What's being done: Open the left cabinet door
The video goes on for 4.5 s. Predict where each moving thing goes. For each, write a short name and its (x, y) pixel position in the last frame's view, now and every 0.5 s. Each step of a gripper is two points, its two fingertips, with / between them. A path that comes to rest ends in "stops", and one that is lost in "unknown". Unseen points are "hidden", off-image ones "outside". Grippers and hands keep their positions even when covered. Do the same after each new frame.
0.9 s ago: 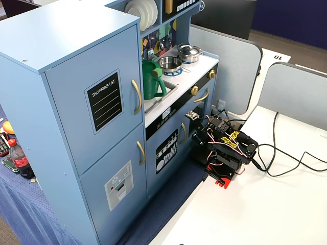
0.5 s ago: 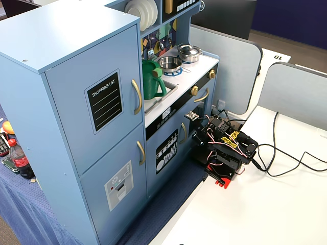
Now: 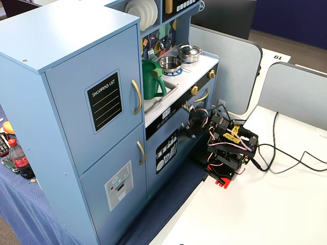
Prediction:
blue cabinet door with shopping list: (103, 98) (103, 98) (103, 98) (106, 100) (108, 102) (108, 102) (117, 113) (122, 122) stops
black robot gripper: (179, 143)/(176, 135) (150, 115)/(151, 106) (137, 109)/(139, 99) (142, 114)/(141, 104) (160, 107)/(160, 99) (146, 101)/(148, 93) (158, 123)/(157, 115) (171, 140)/(167, 131) (182, 147)/(179, 139) (193, 149)/(190, 143)

